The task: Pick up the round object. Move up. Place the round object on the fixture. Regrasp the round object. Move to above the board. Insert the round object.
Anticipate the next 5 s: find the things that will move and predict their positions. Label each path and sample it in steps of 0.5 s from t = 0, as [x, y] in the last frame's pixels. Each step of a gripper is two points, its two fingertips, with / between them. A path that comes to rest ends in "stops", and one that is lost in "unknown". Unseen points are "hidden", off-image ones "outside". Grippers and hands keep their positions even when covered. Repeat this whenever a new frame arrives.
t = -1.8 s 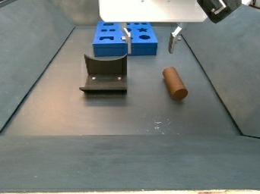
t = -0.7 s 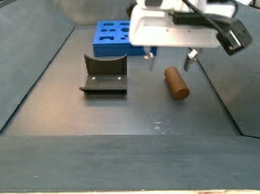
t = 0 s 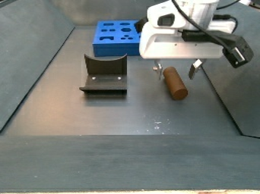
brown cylinder: [175, 83] [170, 78] [167, 77] [167, 77] [167, 75] [168, 70] [170, 60] [174, 41] [173, 22] [162, 10] [150, 1]
gripper: [160, 80]/[188, 79] [160, 83]/[173, 83] [158, 83]/[171, 82] [158, 82]/[171, 82] [158, 80]/[171, 80] [159, 78]/[171, 77] [160, 66]/[173, 66] [163, 47]/[178, 47] [166, 26]/[183, 27] [153, 12]/[169, 13] [139, 5]/[155, 6]

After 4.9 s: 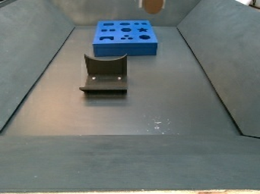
brown cylinder: [153, 0] [141, 3] [128, 10] [118, 15] [109, 18] [103, 24] [104, 47] [105, 67] stops
gripper: [142, 6]/[158, 7] [130, 2]/[145, 3] [118, 19]/[134, 20] [105, 26]/[122, 26] [96, 25]/[113, 25] [96, 27]/[112, 26] [98, 55]/[112, 54] [98, 70]/[111, 70] [90, 71]/[119, 70] [84, 53]/[117, 53] [81, 31]/[116, 31]

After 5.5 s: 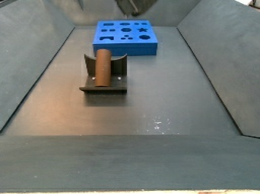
gripper: [84, 5]/[118, 5] [85, 5]/[118, 3] [85, 7]/[119, 4] [86, 8]/[119, 4] [85, 9]/[119, 5] [85, 9]/[119, 6] [85, 8]/[120, 5] [85, 7]/[121, 5] [85, 6]/[121, 4] [84, 5]/[121, 3] [90, 29]/[124, 26]

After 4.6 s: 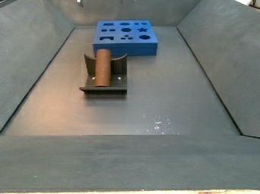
brown cylinder: [103, 68] [103, 68] [103, 68] [103, 68] [105, 68] [108, 62] [111, 45] [114, 24] [119, 9] [121, 0] hidden
gripper: [85, 6]/[121, 3] [91, 33]/[124, 29] [93, 55]/[124, 51] [93, 67]/[122, 63] [99, 68]/[117, 66] [103, 61]/[117, 60] [105, 45]/[120, 43] [107, 23]/[123, 21] outside outside outside

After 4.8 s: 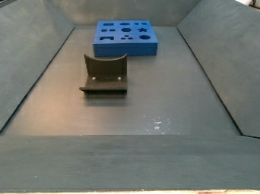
brown cylinder: hidden hidden hidden hidden [140, 0] [140, 0] [140, 0] [138, 0] [136, 0] [134, 0] [130, 1]

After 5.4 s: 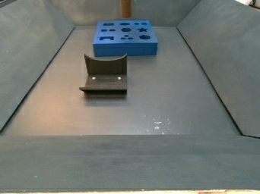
brown cylinder: [126, 2] [123, 6] [125, 10] [126, 14] [125, 15] [125, 16] [126, 16] [126, 17] [127, 17] [132, 19] [130, 26]
blue board with shaped holes: [125, 38] [125, 38] [125, 38] [125, 38] [125, 38] [125, 38] [125, 38] [125, 38] [126, 38] [131, 38] [129, 36]
gripper: outside [117, 0]/[127, 0] [120, 4]/[130, 4] [121, 12]/[130, 12] [122, 12]/[132, 12] [119, 12]/[129, 13] [120, 13]/[130, 13] [121, 13]/[130, 14] [121, 13]/[130, 14] [127, 17]/[136, 18] [124, 25]/[133, 25]

